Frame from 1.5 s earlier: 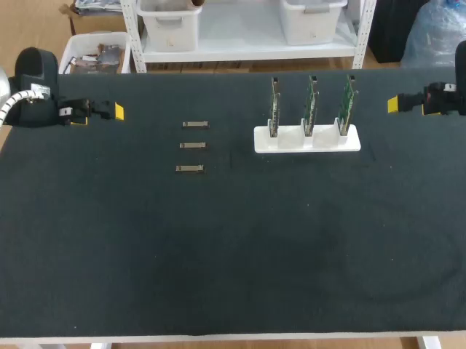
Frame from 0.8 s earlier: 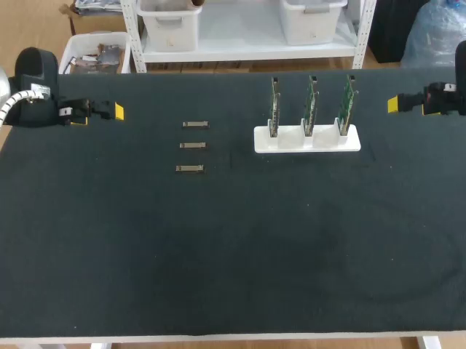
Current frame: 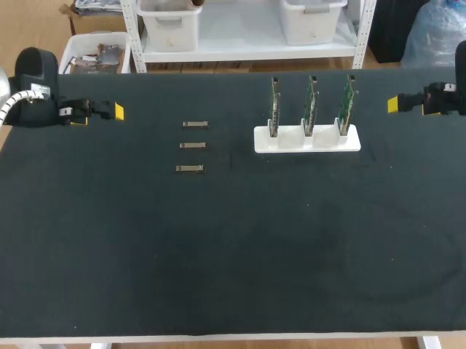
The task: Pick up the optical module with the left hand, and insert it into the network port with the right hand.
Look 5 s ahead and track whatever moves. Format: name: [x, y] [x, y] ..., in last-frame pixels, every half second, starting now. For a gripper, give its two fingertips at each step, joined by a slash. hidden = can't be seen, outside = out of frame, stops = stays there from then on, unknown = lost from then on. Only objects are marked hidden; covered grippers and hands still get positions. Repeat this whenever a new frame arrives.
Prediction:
robot's left gripper: [85, 119]/[119, 115] [85, 119]/[119, 115] [85, 119]/[119, 115] [85, 119]/[119, 115] [89, 119]/[122, 119] [97, 101]/[122, 119] [131, 81]/[142, 112] [166, 78]/[160, 114] [173, 95]/[159, 128] [185, 97]/[177, 131] [182, 105]/[173, 138]

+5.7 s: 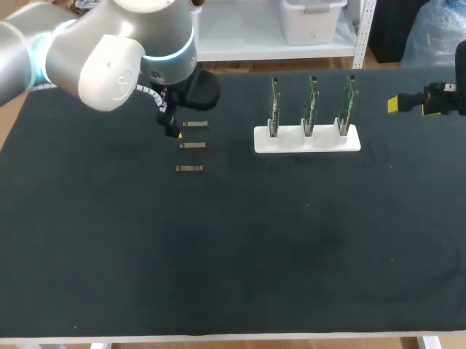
small metal optical module: [196, 124] [196, 124] [196, 124] [196, 124] [196, 124] [196, 124] [196, 124] [196, 124] [196, 125] [198, 123] [197, 94]
robot's left gripper: [191, 99]/[178, 133] [194, 88]/[184, 120] [191, 94]/[185, 123] [191, 99]/[188, 128] [192, 105]/[189, 134] [191, 105]/[188, 135] [191, 109]/[188, 138] [190, 109]/[188, 138] [188, 120]/[187, 131] [190, 124]/[190, 128] [188, 93]/[189, 96]

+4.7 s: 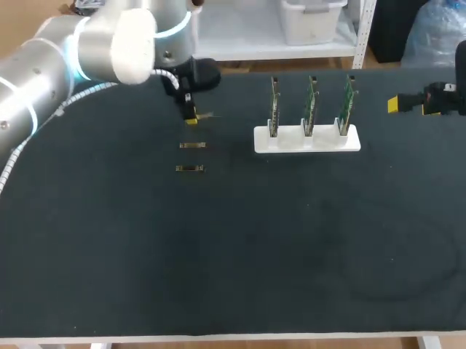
small metal optical module: [202, 116] [194, 79] [186, 56] [184, 44] [192, 37] [200, 29] [212, 23] [230, 19] [250, 19] [265, 23] [276, 27]
robot's left gripper: [193, 116]/[193, 120] [184, 81]/[185, 84] [174, 59]/[176, 62] [173, 58]/[176, 62] [177, 51]/[178, 54] [194, 41]/[195, 44] [211, 34]/[211, 38] [229, 28]/[229, 32] [249, 31]/[250, 34] [264, 36]/[265, 40] [275, 41]/[275, 44]

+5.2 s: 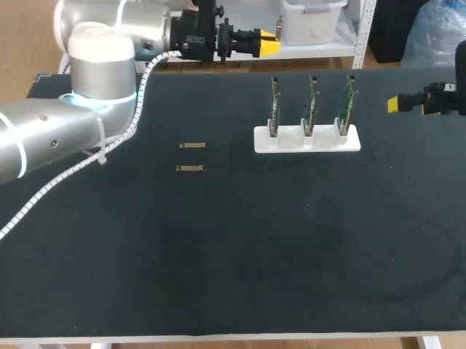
small metal optical module: [279, 28] [277, 32] [275, 35] [277, 38] stops
robot's left gripper: [278, 42]/[278, 46] [276, 43]/[276, 46] [275, 48]/[275, 51] [277, 52]/[278, 55] stops
robot's right gripper: [391, 108]/[423, 110] [391, 108]/[423, 110] [391, 108]/[423, 110] [391, 108]/[423, 110] [391, 108]/[423, 110] [387, 103]/[419, 102] [389, 65]/[416, 49] [357, 44]/[376, 32] [359, 38]/[369, 33] [349, 35]/[353, 23] [331, 18]/[328, 2]

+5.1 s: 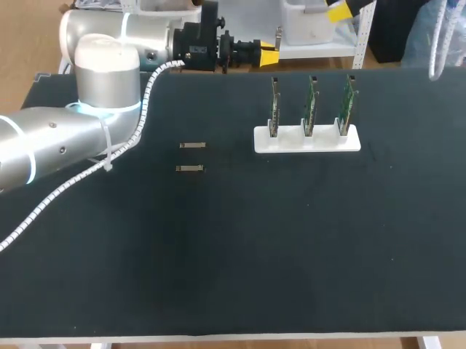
robot's left gripper: [278, 52]/[278, 55] [278, 52]/[278, 55] [278, 52]/[278, 55] [278, 52]/[278, 55] [278, 52]/[278, 55] [278, 52]/[278, 55] [278, 52]/[278, 55] [278, 52]/[278, 55] [278, 53]/[279, 56] [278, 50]/[278, 57] [277, 43]/[279, 65]
robot's right gripper: [329, 17]/[325, 2] [315, 29]/[307, 17] [304, 36]/[296, 24] [292, 30]/[288, 16] [286, 35]/[281, 22] [279, 39]/[276, 26] [278, 40]/[275, 27] [277, 38]/[276, 32] [277, 35]/[277, 33] stops

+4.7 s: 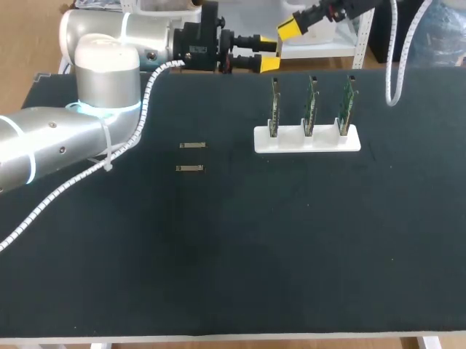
robot's left gripper: [277, 47]/[279, 61] [277, 43]/[279, 65] [273, 42]/[277, 65] [261, 45]/[262, 70] [257, 49]/[261, 72] [260, 61]/[264, 84] [261, 64]/[265, 87] [264, 64]/[268, 87] [266, 65]/[271, 88] stops

